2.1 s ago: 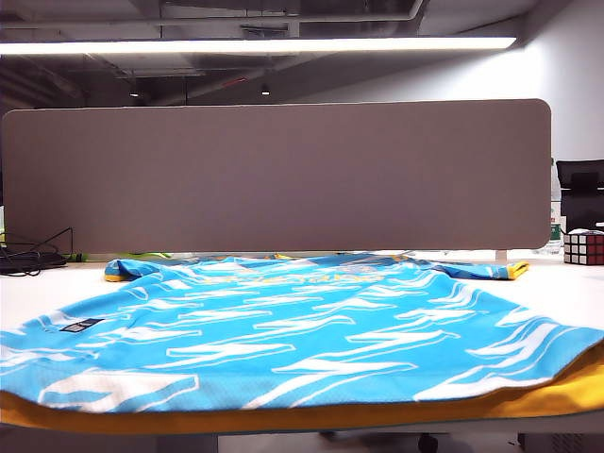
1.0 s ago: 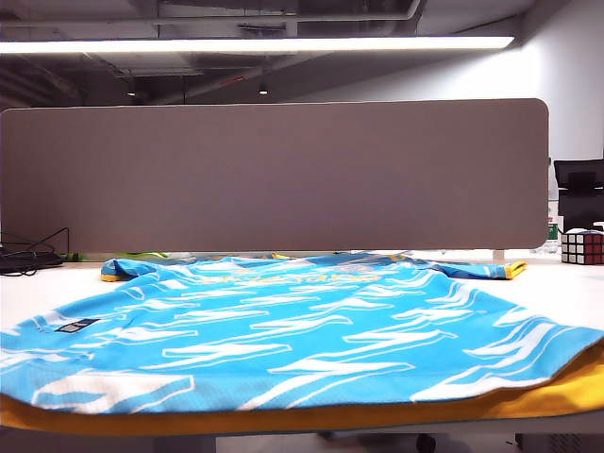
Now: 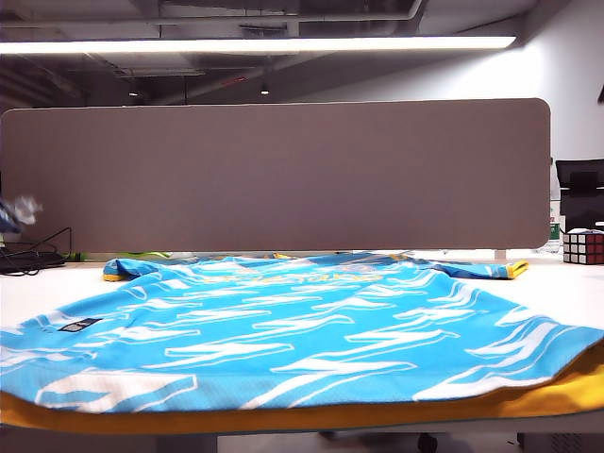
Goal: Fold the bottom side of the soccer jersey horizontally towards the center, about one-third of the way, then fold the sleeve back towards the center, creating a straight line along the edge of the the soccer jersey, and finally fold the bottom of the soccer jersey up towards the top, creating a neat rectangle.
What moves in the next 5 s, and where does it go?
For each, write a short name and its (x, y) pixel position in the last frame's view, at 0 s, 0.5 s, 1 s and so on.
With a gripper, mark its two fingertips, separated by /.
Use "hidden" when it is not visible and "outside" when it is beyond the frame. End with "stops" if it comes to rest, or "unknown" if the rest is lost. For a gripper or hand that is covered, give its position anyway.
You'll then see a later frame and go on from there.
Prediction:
blue and yellow soccer jersey: (302, 340) (302, 340) (302, 340) (302, 340) (302, 341) (301, 342) (300, 323) (307, 275) (295, 258) (292, 292) (292, 297)
robot's left gripper: (17, 231)/(21, 227) outside/(30, 291) outside/(13, 315) outside/(6, 322) outside/(41, 331) (13, 368)/(32, 354) (6, 341)/(12, 336) outside (70, 165)/(74, 159) (110, 227)/(149, 181) (44, 259)/(91, 226)
robot's right gripper: outside (600, 314)/outside (572, 311)/outside (567, 309)/outside (557, 322)/outside (539, 349)/(558, 366) (545, 320)/(548, 322) outside (477, 129)/(479, 131) (428, 167)/(455, 196) (520, 205)/(551, 227)

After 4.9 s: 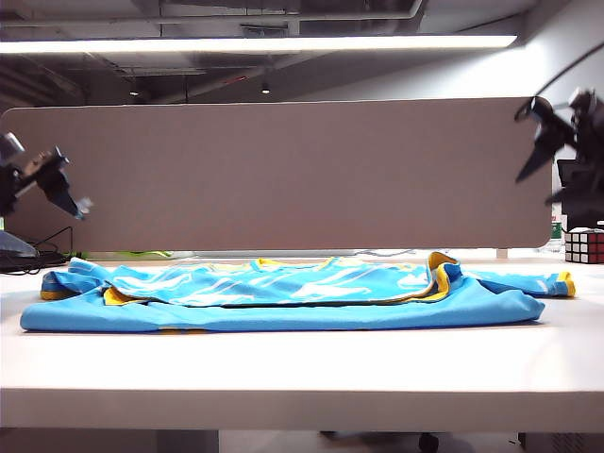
blue and yellow soccer jersey: (292, 297) (292, 297) (292, 297) (291, 297) (287, 289) (278, 292) (269, 298) stops
robot's left gripper: (35, 246)/(83, 213) (29, 283)/(84, 255) (62, 295)/(109, 267) (89, 292)/(97, 288) (183, 215)/(185, 213) (207, 302)/(236, 296) (102, 229)/(156, 214) outside/(61, 254) outside/(57, 282) (7, 317)/(69, 288) (54, 324)/(87, 304)
robot's right gripper: (517, 174)/(546, 195) (529, 263)/(574, 288) (533, 272)/(578, 291) (544, 288)/(546, 289) (434, 192)/(436, 193) (345, 268)/(379, 279) (396, 186)/(436, 203) (439, 236)/(487, 256) (459, 304)/(514, 331) (444, 299)/(494, 329) (459, 316)/(479, 328)

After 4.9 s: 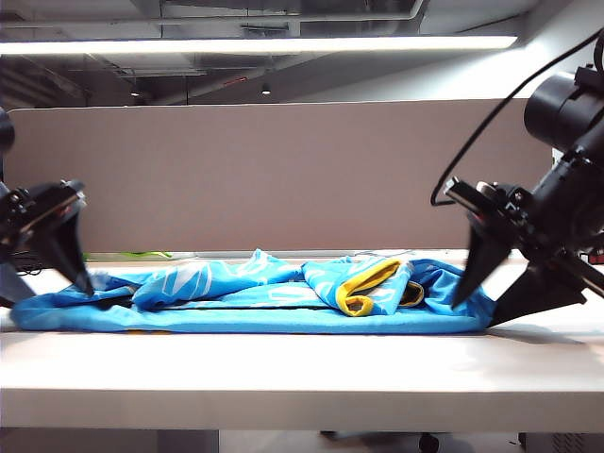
blue and yellow soccer jersey: (264, 298) (267, 286) (270, 251) (267, 242) (280, 263) (280, 284) stops
robot's left gripper: (46, 324)/(92, 297) (44, 302)/(49, 299) outside (48, 167)/(52, 164) (118, 219)/(131, 212) (110, 194)/(148, 174) (84, 94)/(86, 92) outside outside outside outside
robot's right gripper: (452, 309)/(484, 329) (474, 303)/(477, 304) (539, 180)/(541, 182) (483, 181)/(485, 182) (425, 222)/(427, 223) (406, 162)/(435, 183) (455, 56)/(455, 56) (583, 29)/(584, 29) outside outside outside

